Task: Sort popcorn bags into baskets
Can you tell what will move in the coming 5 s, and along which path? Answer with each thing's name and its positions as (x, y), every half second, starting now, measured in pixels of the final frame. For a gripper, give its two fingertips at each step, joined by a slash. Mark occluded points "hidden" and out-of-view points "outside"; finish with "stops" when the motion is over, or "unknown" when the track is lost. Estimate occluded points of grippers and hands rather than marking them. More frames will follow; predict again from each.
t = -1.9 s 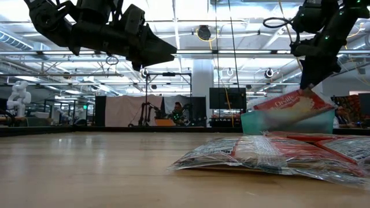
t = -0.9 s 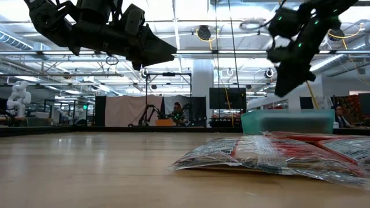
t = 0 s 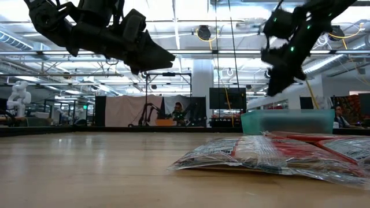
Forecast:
red popcorn bag: (271, 158) (271, 158) (271, 158) (271, 158) (251, 139) (227, 115) (207, 97) (205, 98) (202, 98) (194, 96) (190, 95)
robot's left gripper: (173, 64)/(175, 58) (170, 58)/(165, 46) (184, 70)/(177, 59) (204, 134)/(182, 151) (220, 154)/(218, 166) (211, 76)/(211, 76) (198, 68)/(198, 68) (200, 66)/(200, 66) (197, 48)/(200, 46) (192, 59)/(198, 55) (195, 66)/(197, 65)
robot's right gripper: (270, 97)/(273, 97) (243, 68)/(244, 69) (242, 64)/(242, 66) (241, 60)/(241, 63) (242, 57)/(242, 59) (245, 63)/(244, 65) (246, 73)/(244, 77) (223, 88)/(224, 89) (212, 98)/(212, 98) (201, 91)/(201, 91) (198, 87)/(198, 87)

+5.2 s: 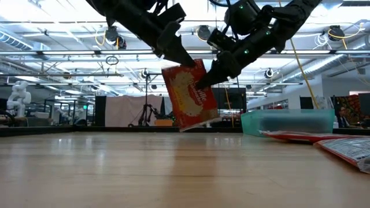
red popcorn bag: (191, 95) (185, 82) (190, 56) (194, 41) (195, 39) (219, 56) (243, 73) (263, 88) (268, 97) (270, 107) (284, 119)
robot's left gripper: (194, 67)/(194, 67) (183, 58)/(183, 58) (179, 32)/(179, 32) (178, 16)/(178, 16) (179, 13)/(179, 13) (173, 40)/(178, 34) (168, 57)/(176, 51) (170, 57)/(176, 52) (172, 54)/(177, 48) stops
robot's right gripper: (198, 85)/(198, 85) (210, 80)/(211, 81) (216, 67)/(218, 70) (214, 58)/(215, 62) (210, 59)/(210, 60) (224, 65)/(224, 65) (254, 73)/(254, 73) (285, 86)/(285, 86) (288, 94)/(288, 94) (287, 101)/(290, 102) (287, 104)/(290, 101)

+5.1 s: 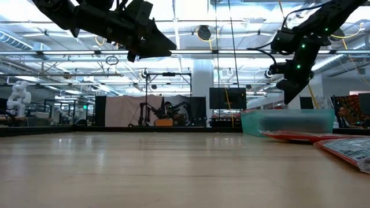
red popcorn bag: (313, 138) (313, 138) (313, 138) (313, 138) (315, 138) (313, 130) (276, 109) (247, 97) (250, 97) (256, 85) (224, 61)
robot's left gripper: (172, 54)/(176, 48) (172, 55)/(176, 49) (185, 60)/(189, 53) (226, 88)/(235, 83) (254, 130)/(272, 124) (271, 134)/(271, 134) (244, 78)/(244, 78) (227, 62)/(227, 62) (225, 64)/(225, 64) (198, 80)/(200, 80) (179, 92)/(181, 91)
robot's right gripper: (287, 103)/(290, 100) (272, 103)/(275, 103) (252, 77)/(253, 79) (271, 76)/(270, 78) (282, 71)/(280, 72) (270, 61)/(269, 63) (264, 54)/(263, 59) (250, 57)/(245, 65) (252, 79)/(251, 79) (267, 66)/(267, 66) (240, 53)/(240, 53)

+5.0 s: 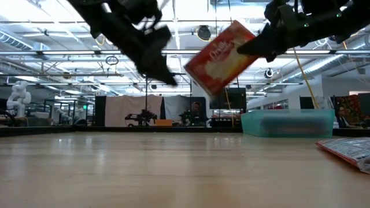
red popcorn bag: (222, 59) (216, 21) (207, 18) (202, 23) (204, 36) (203, 44) (225, 55) (246, 67) (267, 78) (274, 73) (260, 27)
robot's left gripper: (176, 89)/(178, 89) (171, 46)/(171, 40) (184, 32)/(186, 21) (186, 26)/(186, 25) (185, 39)/(185, 37) (187, 38)/(187, 37) (186, 27)/(186, 25) (199, 29)/(199, 27) (200, 38)/(202, 33) (198, 54)/(203, 45) (231, 57)/(239, 44)
robot's right gripper: (239, 51)/(239, 52) (233, 21)/(233, 21) (225, 15)/(225, 15) (219, 28)/(219, 31) (235, 30)/(235, 37) (233, 40)/(233, 40) (239, 38)/(238, 46) (234, 34)/(234, 36) (258, 42)/(258, 42) (262, 41)/(262, 41) outside

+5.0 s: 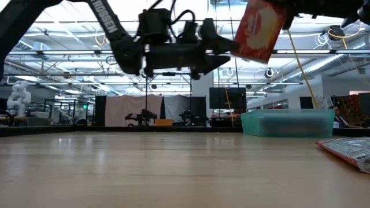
red popcorn bag: (260, 28) (262, 22) (262, 33) (250, 55) (239, 76) (235, 81) (236, 84) (249, 81) (273, 79) (284, 79) (283, 89)
robot's left gripper: (229, 58)/(237, 45) (235, 43)/(242, 33) (242, 46)/(242, 45) (228, 81)/(228, 80) (212, 76)/(212, 76) (210, 79)/(211, 79) (209, 81)/(209, 80) (215, 75)/(215, 74) (215, 79)/(220, 73) (227, 65)/(231, 58) (231, 59)/(235, 53)
robot's right gripper: outside outside outside (263, 42)/(262, 48) (256, 61)/(255, 69) (249, 65)/(249, 66) (251, 59)/(251, 69) (248, 63)/(248, 64) (277, 64)/(277, 64) (287, 68)/(287, 69) (284, 78)/(285, 79)

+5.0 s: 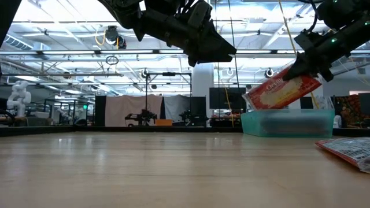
red popcorn bag: (283, 90) (283, 98) (286, 105) (289, 111) (292, 118) (292, 118) (292, 118) (292, 118) (292, 118) hidden (292, 118)
red popcorn bag: (356, 153) (356, 153) (356, 153) (356, 153) (356, 153) (356, 153) (356, 153) (356, 153) (357, 152) (357, 143) (338, 109)
robot's left gripper: (231, 59)/(235, 53) (231, 59)/(235, 53) (230, 61)/(234, 54) (230, 62)/(234, 55) (232, 59)/(236, 52) (233, 58)/(237, 51) (258, 42)/(262, 31) (293, 58)/(318, 37) (369, 118)/outside (332, 155)/(337, 162) (267, 90)/(267, 90)
robot's right gripper: (285, 79)/(286, 80) (285, 86)/(291, 87) (284, 76)/(290, 76) (282, 85)/(287, 86) (286, 113)/(286, 113) (272, 89)/(272, 89) (271, 65)/(271, 65) (266, 44)/(266, 44) (265, 42)/(265, 42) (265, 42)/(265, 42) (270, 66)/(270, 66)

